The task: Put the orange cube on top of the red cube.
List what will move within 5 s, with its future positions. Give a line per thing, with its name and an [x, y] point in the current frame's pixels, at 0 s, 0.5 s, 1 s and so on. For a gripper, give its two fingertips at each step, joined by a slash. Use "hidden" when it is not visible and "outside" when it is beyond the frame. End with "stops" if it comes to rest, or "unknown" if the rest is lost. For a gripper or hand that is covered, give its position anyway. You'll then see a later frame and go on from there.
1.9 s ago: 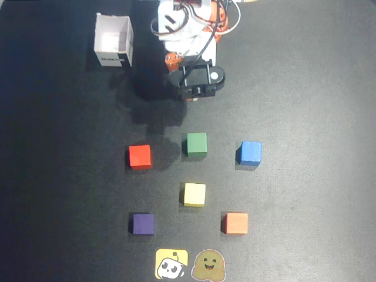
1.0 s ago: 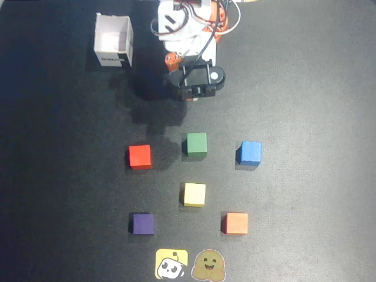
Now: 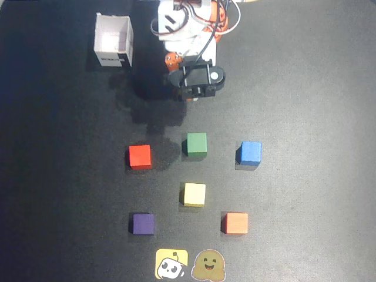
gripper: [186, 106]/[186, 105] [186, 106]/[186, 105] [186, 106]/[186, 105] [186, 106]/[186, 105] [186, 106]/[186, 106] [196, 117]/[195, 114] [213, 158]/[212, 148] [226, 199]/[225, 187] [246, 222]/[244, 202] [248, 232]/[248, 212] [250, 236]/[250, 217]

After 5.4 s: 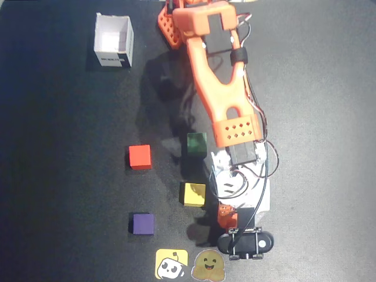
orange cube: [237, 223] [221, 209] [205, 195] hidden hidden [137, 155] [136, 155] [137, 154] stops
gripper: [250, 240]/[250, 225] [249, 239]/[250, 229] [215, 208]/[217, 197] [156, 177]/[158, 166] [136, 163]/[138, 152] [136, 166]/[139, 155] [136, 169]/[139, 159] [136, 168]/[139, 158] [137, 163]/[141, 153] [134, 167]/[139, 157] [135, 170]/[139, 160]

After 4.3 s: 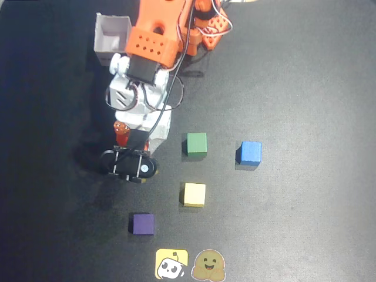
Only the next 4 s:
gripper: [136, 163]/[140, 153] [135, 168]/[139, 158] [135, 170]/[139, 160] [134, 171]/[141, 153] [141, 167]/[147, 149] [171, 140]/[171, 139] [194, 117]/[194, 117] [195, 113]/[194, 112] [194, 105]/[194, 105]

